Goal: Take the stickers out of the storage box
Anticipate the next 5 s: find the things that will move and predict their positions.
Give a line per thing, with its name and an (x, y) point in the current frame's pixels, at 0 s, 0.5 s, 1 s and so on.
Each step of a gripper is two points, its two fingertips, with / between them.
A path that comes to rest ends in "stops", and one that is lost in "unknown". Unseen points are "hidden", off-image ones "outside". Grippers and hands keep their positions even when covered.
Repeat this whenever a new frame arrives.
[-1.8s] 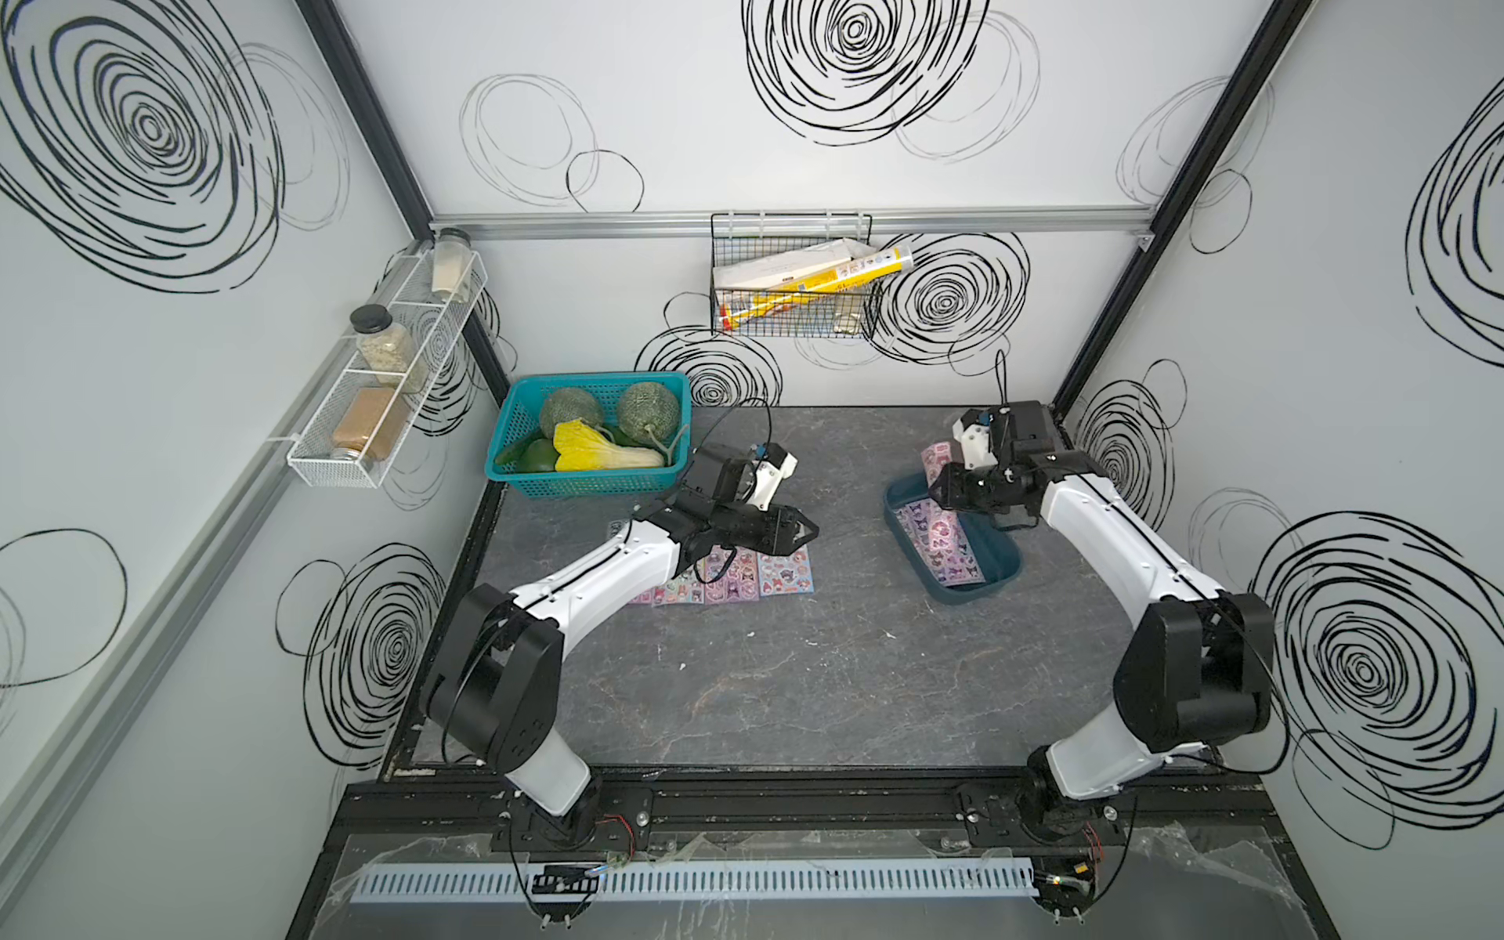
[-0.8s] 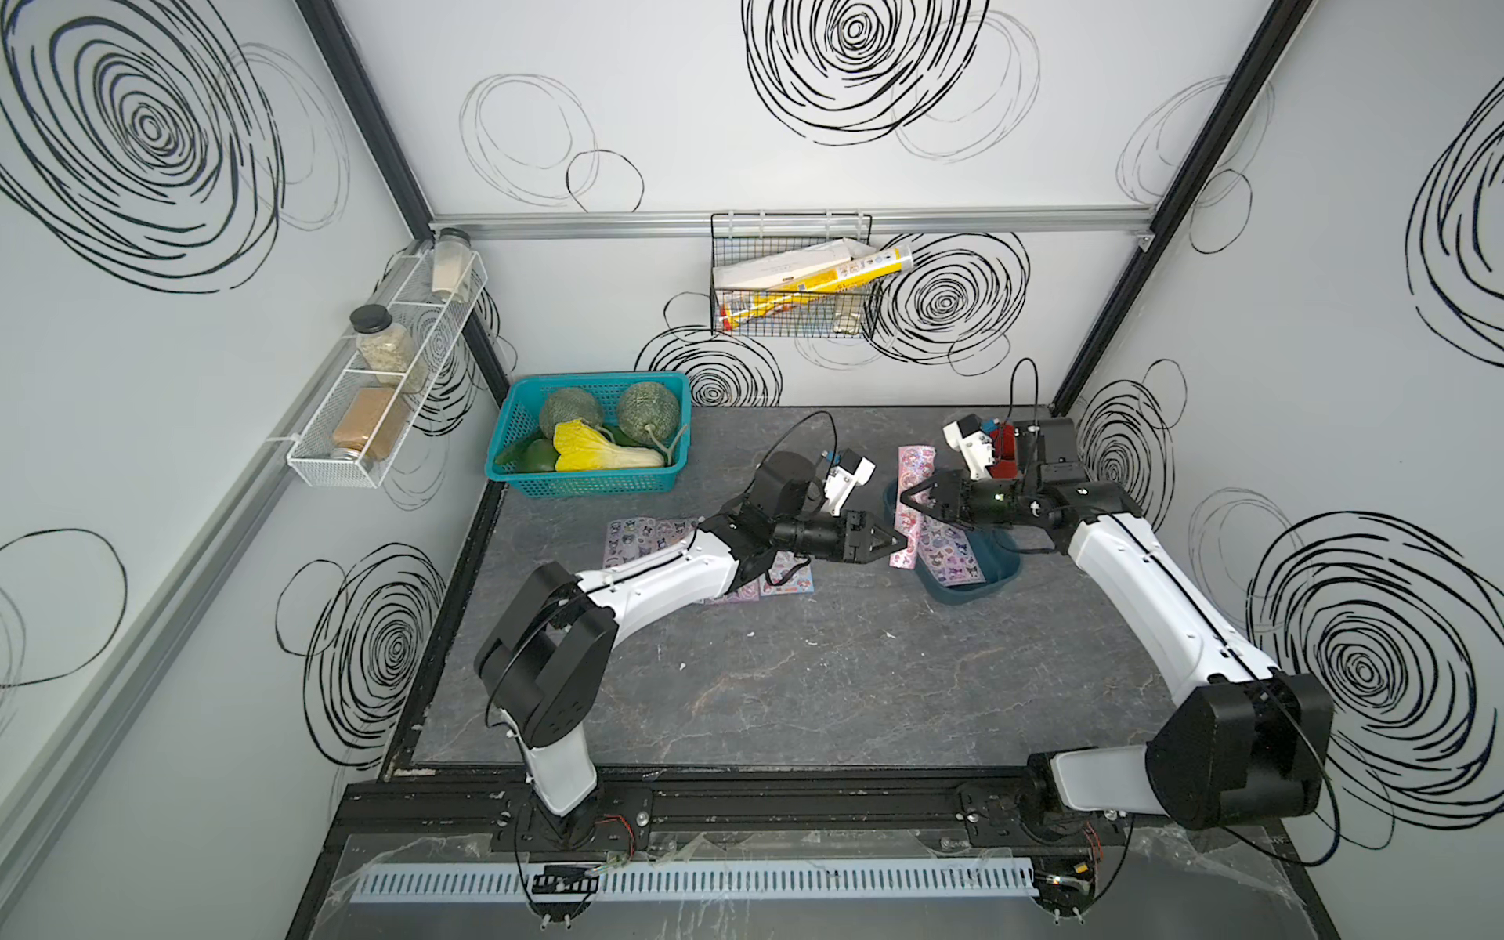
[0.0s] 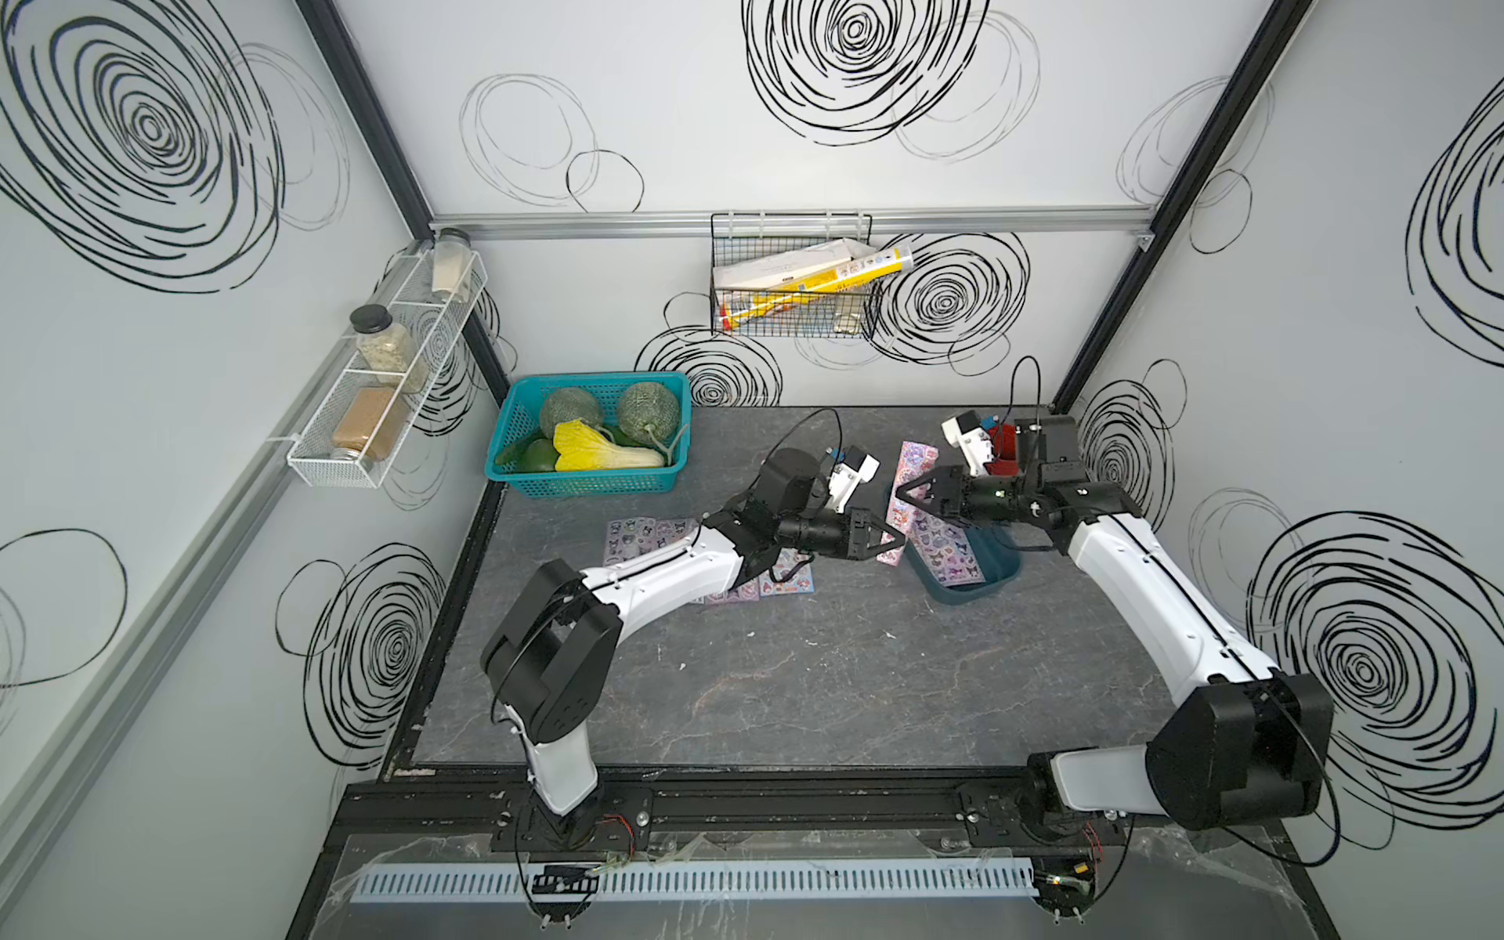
pink sticker sheet: (905, 503) (858, 477) (854, 466) (870, 469) (871, 473) (868, 478) (865, 490) (849, 514) (832, 536) (832, 546) (832, 548)
robot's left gripper: (905, 539)/(905, 539) (862, 510)/(862, 510) (857, 502)/(857, 502) (866, 506)/(866, 506) (856, 507)/(856, 507) (852, 511)/(852, 511) (845, 521)/(849, 521) (792, 559)/(803, 557) (752, 547)/(765, 545) stops
robot's right gripper: (897, 492)/(908, 498) (891, 490)/(906, 500) (880, 485)/(889, 505) (875, 477)/(877, 494) (876, 476)/(878, 488) (877, 489)/(878, 491) (876, 501)/(877, 502) (861, 532)/(862, 533) (834, 547)/(835, 547) (844, 551)/(847, 551) (842, 551)/(851, 553)

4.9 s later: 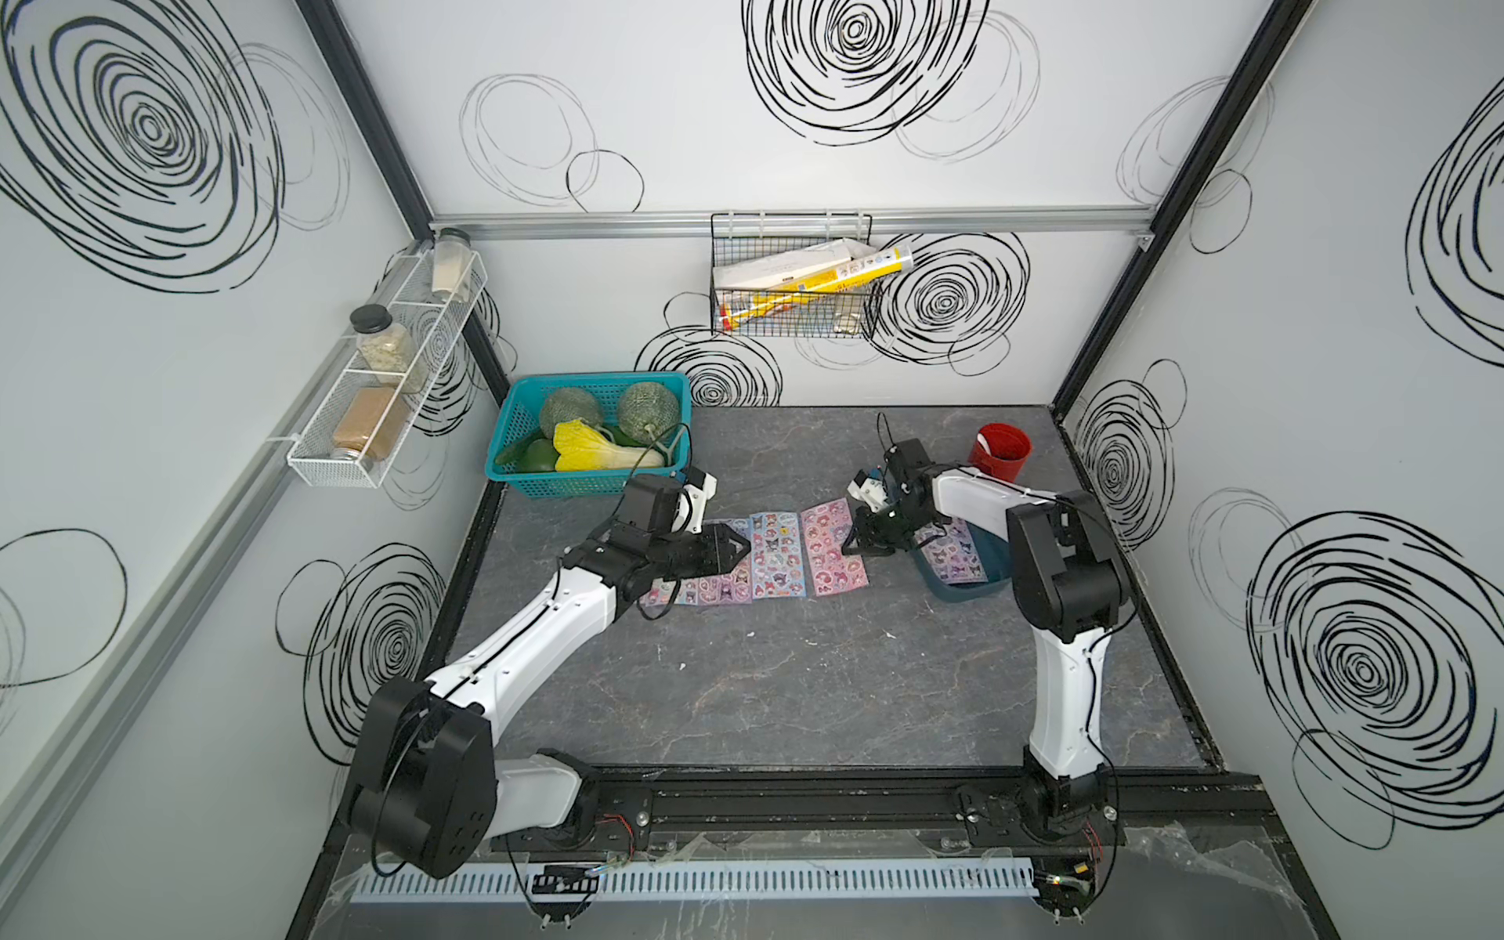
robot's left gripper: (741, 546)/(754, 544) (743, 541)/(756, 540) (751, 500)/(765, 499) (759, 476)/(773, 477) (760, 483)/(774, 483) (757, 499)/(770, 500) stops
robot's right gripper: (844, 551)/(850, 552) (840, 548)/(855, 550) (854, 513)/(875, 515) (923, 506)/(952, 511) (933, 529)/(978, 533) (931, 543)/(978, 546) (936, 545)/(970, 547) stops

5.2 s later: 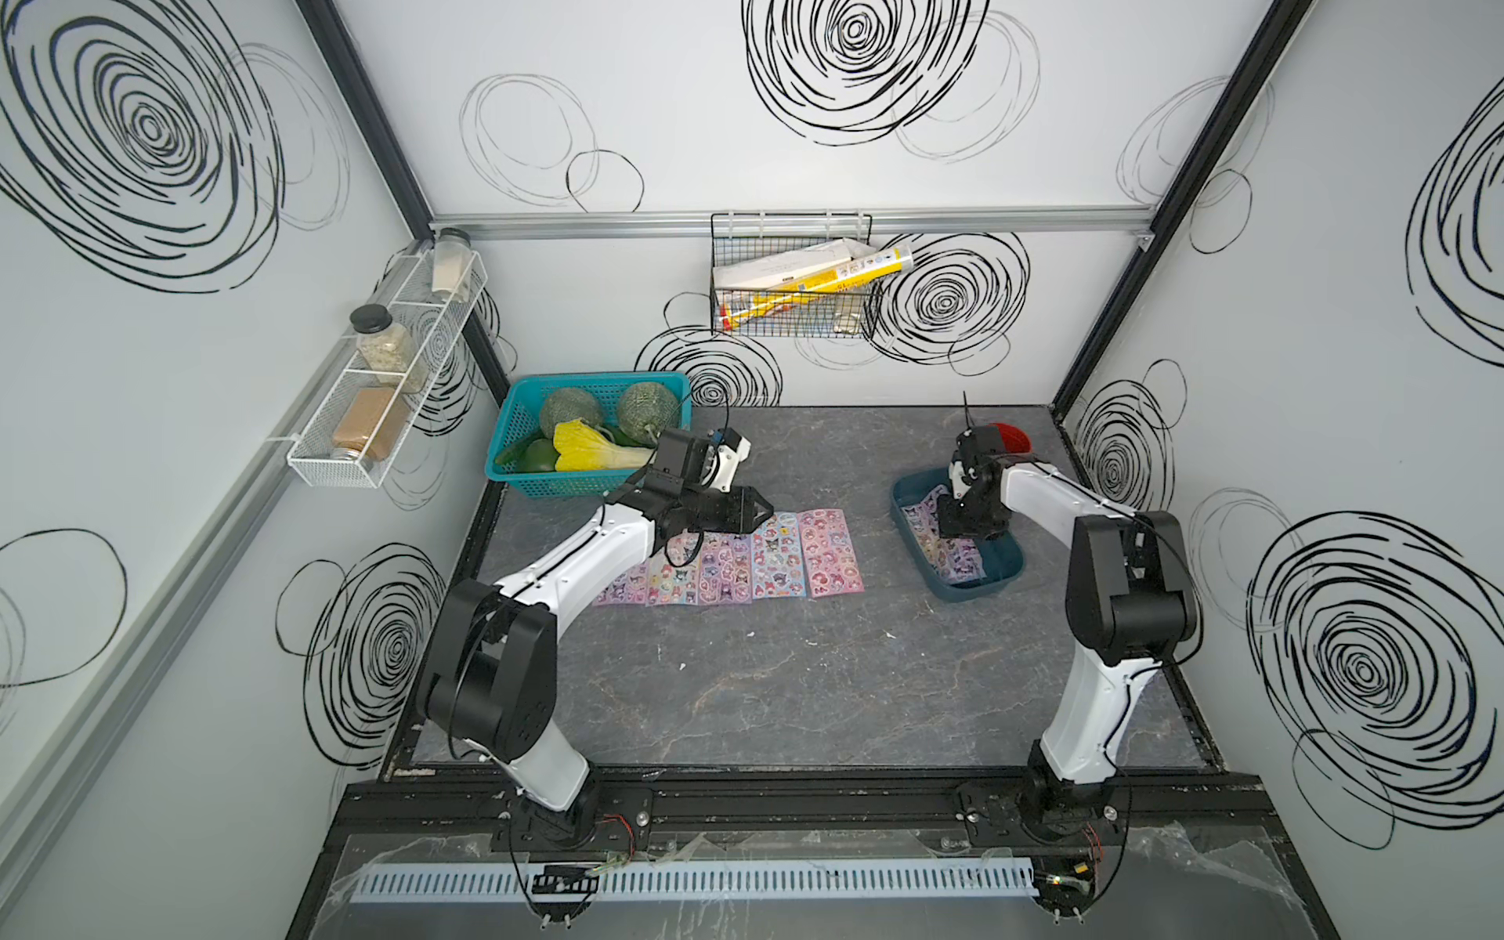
purple sticker sheet: (942, 531) (947, 520) (953, 502) (938, 493) (902, 493) (878, 493) (867, 491) (862, 494) (850, 496) (806, 486) (804, 487)
robot's left gripper: (763, 507)/(777, 508) (765, 509)/(779, 510) (766, 509)/(780, 510) (771, 512)/(783, 507) (814, 496)/(826, 486) (832, 487)/(844, 476) (840, 481)/(849, 471) (843, 476)/(847, 472) (837, 472)/(837, 471) (791, 469)/(791, 469) (799, 462)/(799, 462)
robot's right gripper: (942, 531)/(969, 533) (946, 523)/(966, 525) (951, 500)/(967, 501) (942, 487)/(957, 489) (890, 504)/(901, 508) (870, 494)/(880, 498) (859, 495)/(868, 499) (855, 498)/(864, 502) (850, 497)/(868, 505) (844, 500)/(865, 511) (841, 507)/(844, 503)

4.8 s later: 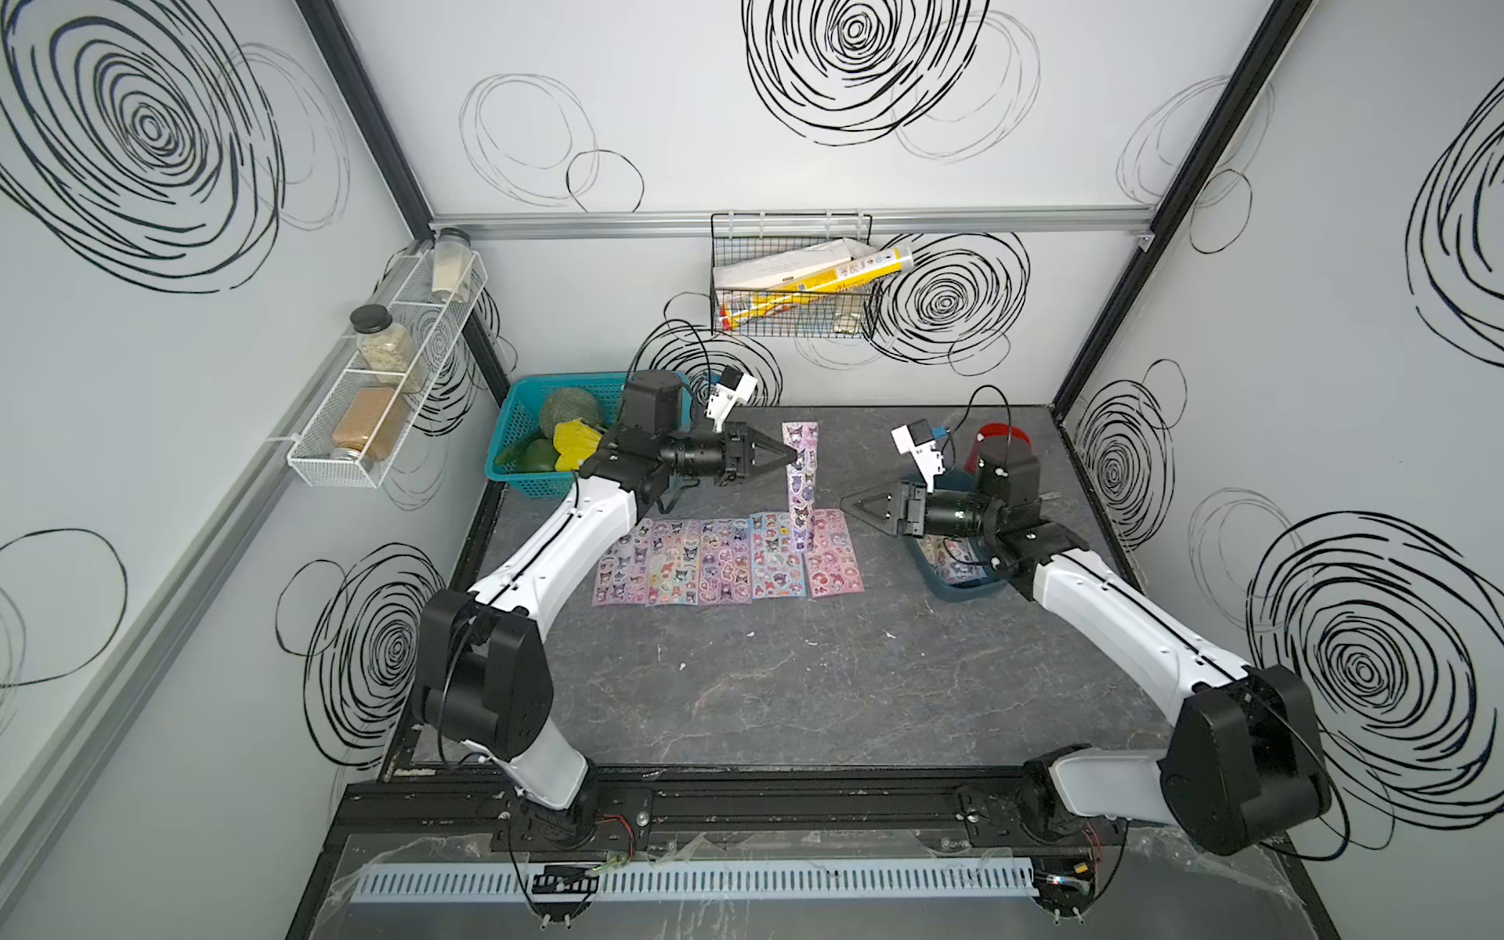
purple sticker sheet: (801, 486) (806, 488) (811, 490) (816, 496) (808, 503) (807, 504) (812, 497) (768, 473) (727, 469) stops
robot's left gripper: (795, 460)/(795, 460) (810, 474)/(810, 474) (816, 477)/(816, 477) (796, 466)/(796, 466) (784, 475)/(784, 475) (781, 480)/(782, 479) (754, 485)/(761, 482) (697, 493)/(707, 489) (663, 496)/(678, 493) (658, 510)/(674, 508) (660, 512)/(676, 511)
robot's right gripper: (841, 504)/(852, 505) (830, 517)/(826, 507) (830, 518)/(821, 502) (831, 524)/(824, 508) (825, 512)/(825, 507) (817, 510)/(817, 510) (812, 501)/(812, 501) (773, 478)/(774, 478) (717, 458)/(718, 458) (722, 478)/(723, 479) (730, 478)/(731, 478)

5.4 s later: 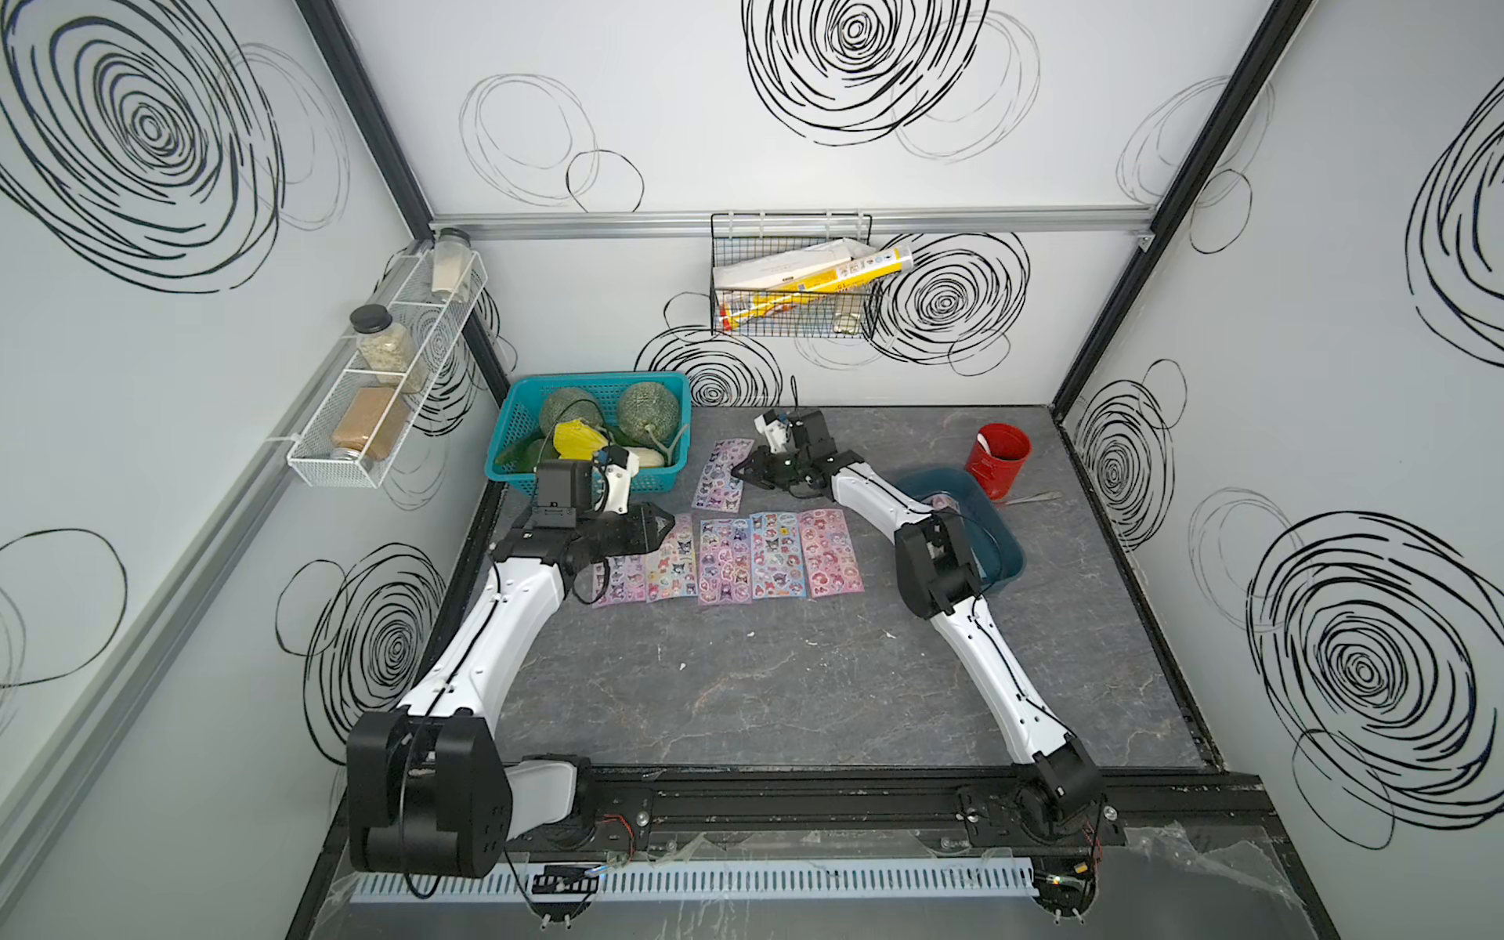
robot's left gripper: (662, 519)/(677, 518) (674, 522)/(689, 522) (686, 529)/(701, 528) (689, 532)/(704, 531) (692, 534)/(707, 533) stops
robot's right gripper: (732, 471)/(734, 472) (729, 468)/(740, 471) (744, 462)/(762, 466) (813, 470)/(837, 470) (930, 501)/(974, 508) (940, 540)/(984, 548) (937, 541)/(977, 546) (941, 542)/(970, 546) stops

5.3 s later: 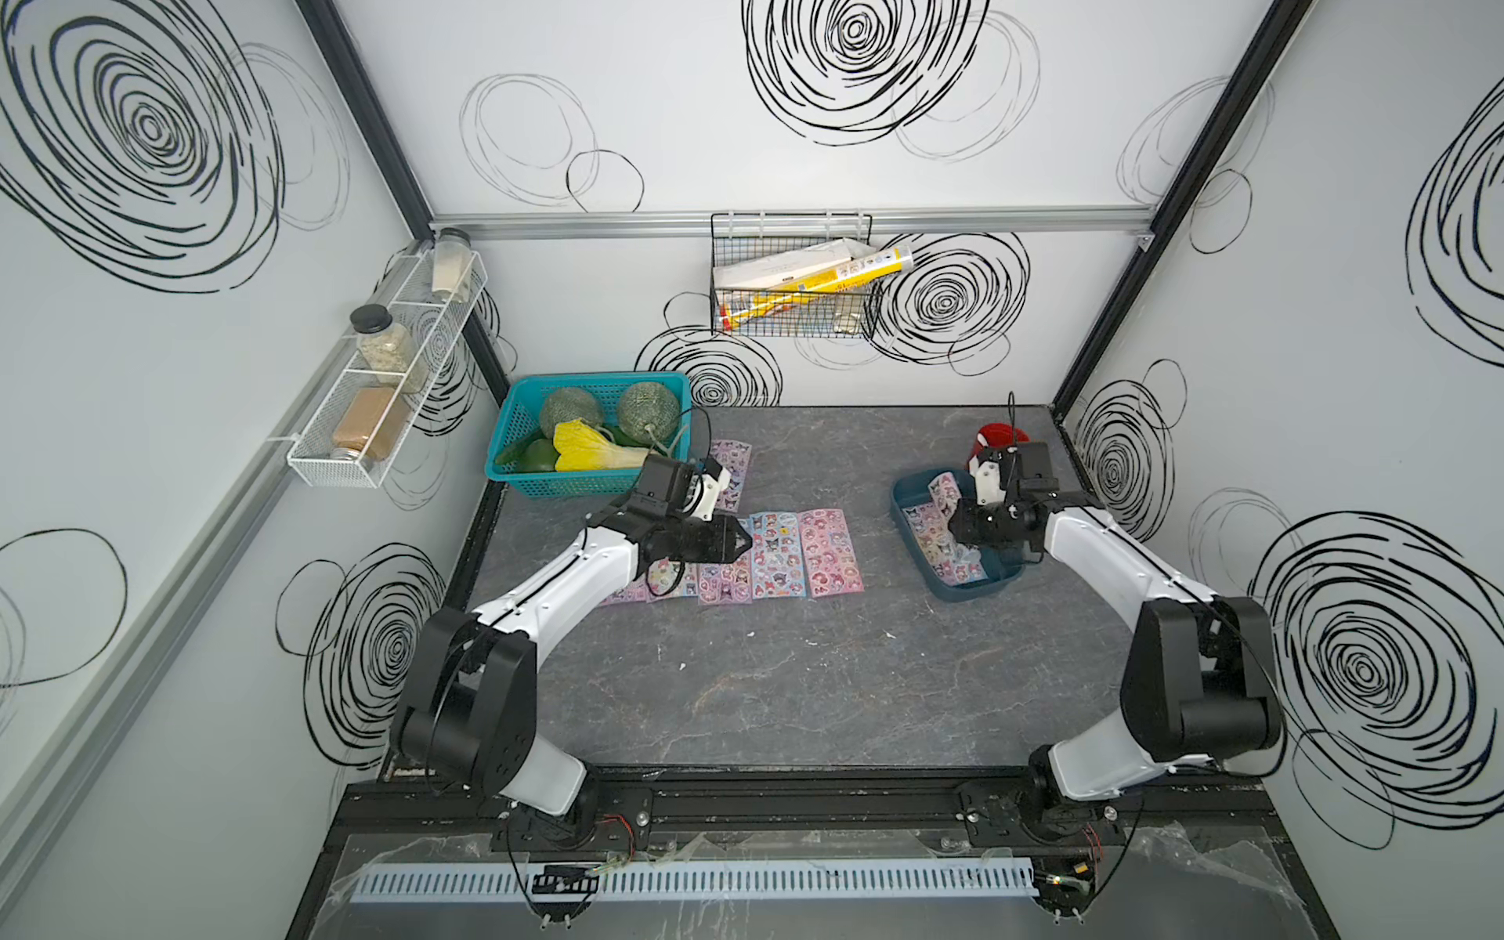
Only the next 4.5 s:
white colourful sticker sheet: (954, 515) (933, 515) (912, 515) (907, 511) (901, 509) (873, 508) (852, 515) (853, 528) (844, 535) (835, 542)
robot's left gripper: (742, 539)/(757, 539) (845, 496)/(860, 494) (881, 498)/(895, 493) (887, 490)/(900, 485) (895, 484)/(898, 483) (867, 484)/(867, 484) (847, 498)/(847, 498) (858, 513)/(858, 513) (826, 499)/(826, 499) (816, 517)/(817, 517)
robot's right gripper: (948, 525)/(966, 528) (934, 521)/(949, 523) (912, 524)/(922, 527) (906, 520)/(913, 524) (903, 521)/(910, 525) (895, 526)/(908, 535) (876, 537)/(877, 547) (854, 539)/(850, 540) stops

